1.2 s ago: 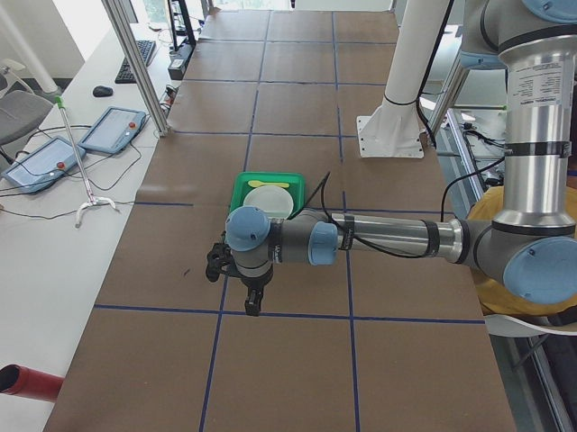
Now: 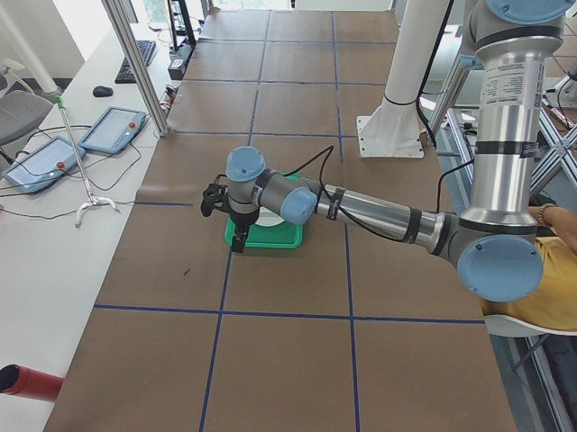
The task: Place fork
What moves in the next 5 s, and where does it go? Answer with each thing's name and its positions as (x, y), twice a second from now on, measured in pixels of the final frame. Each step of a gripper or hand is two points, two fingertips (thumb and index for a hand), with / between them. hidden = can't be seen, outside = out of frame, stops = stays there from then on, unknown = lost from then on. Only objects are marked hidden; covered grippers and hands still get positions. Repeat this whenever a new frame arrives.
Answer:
pale green plastic fork: (269, 214) (269, 214) (269, 214) (269, 214) (269, 214) (269, 214) (268, 218) (267, 225) (267, 234) (268, 233) hidden
black robot gripper: (237, 253)/(239, 248) (247, 240)/(249, 235) (257, 227)/(259, 222) (266, 218)/(266, 213) (268, 220)/(268, 213) (268, 217)/(268, 214) (267, 221)/(267, 219) (267, 228)/(267, 225) (266, 239)/(267, 235) (260, 243)/(261, 238) (255, 266)/(256, 260)
human hand on the left: (532, 215)/(527, 209) (522, 218)/(516, 212) (512, 221)/(504, 215) (505, 224)/(497, 218) (507, 227)/(502, 221) (509, 232)/(514, 237) outside outside outside outside outside
human hand on the right: outside outside outside (502, 227)/(494, 217) (503, 226)/(497, 219) (534, 245)/(527, 240) (517, 248)/(510, 242) (490, 244)/(483, 238) (484, 239)/(479, 234) (487, 233)/(481, 225) outside

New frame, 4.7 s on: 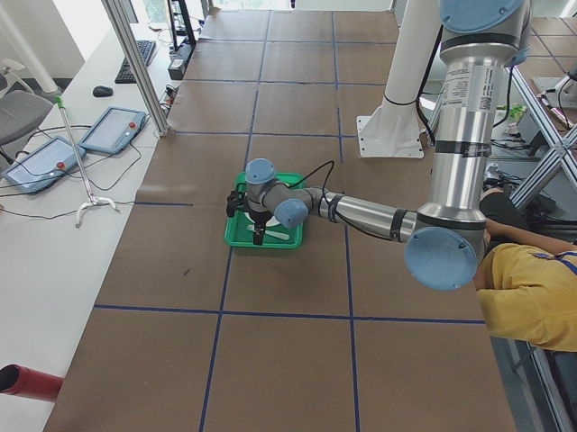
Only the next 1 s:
black robot gripper: (258, 245)/(259, 239) (254, 277)/(255, 271) (250, 308)/(251, 302)

